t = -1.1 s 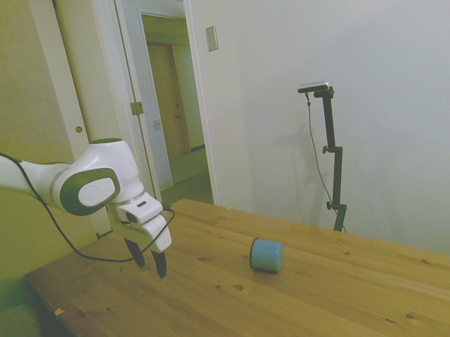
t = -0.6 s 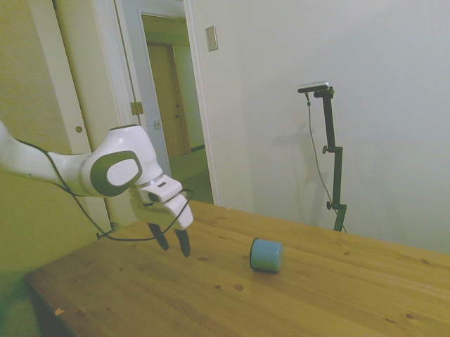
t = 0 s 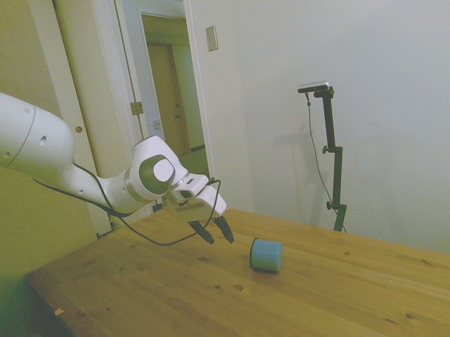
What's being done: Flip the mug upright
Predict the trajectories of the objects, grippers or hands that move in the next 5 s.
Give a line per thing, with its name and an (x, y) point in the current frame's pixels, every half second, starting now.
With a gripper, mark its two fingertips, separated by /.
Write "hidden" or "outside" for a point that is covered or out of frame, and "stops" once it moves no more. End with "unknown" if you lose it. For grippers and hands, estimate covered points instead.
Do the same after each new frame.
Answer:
blue enamel mug: (266, 256) (266, 256) (266, 256) (266, 256) (266, 256) (266, 255) (267, 255) (269, 255) (273, 249) (269, 229) (238, 219)
gripper: (231, 240)/(213, 241) (251, 232)/(233, 240) (261, 230)/(245, 242) (264, 231)/(251, 244) (270, 231)/(259, 245) (278, 232)/(266, 247) (278, 232)/(268, 247) (274, 240)/(269, 247) (273, 240)/(272, 242) (280, 210)/(280, 210) (238, 215)/(238, 215)

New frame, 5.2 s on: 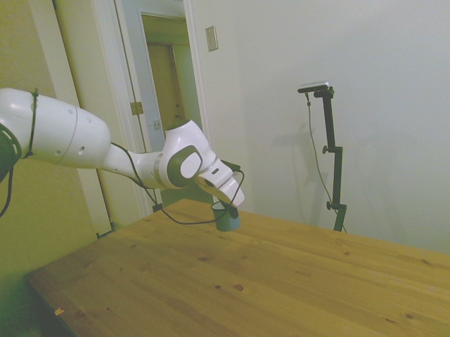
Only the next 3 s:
blue enamel mug: (226, 216) (224, 228) (223, 230) stops
gripper: (236, 215)/(236, 215) (233, 226)/(233, 226) (231, 233)/(231, 233) (228, 232)/(228, 232) (231, 223)/(225, 219) (225, 227)/(211, 220) (206, 249)/(181, 246)

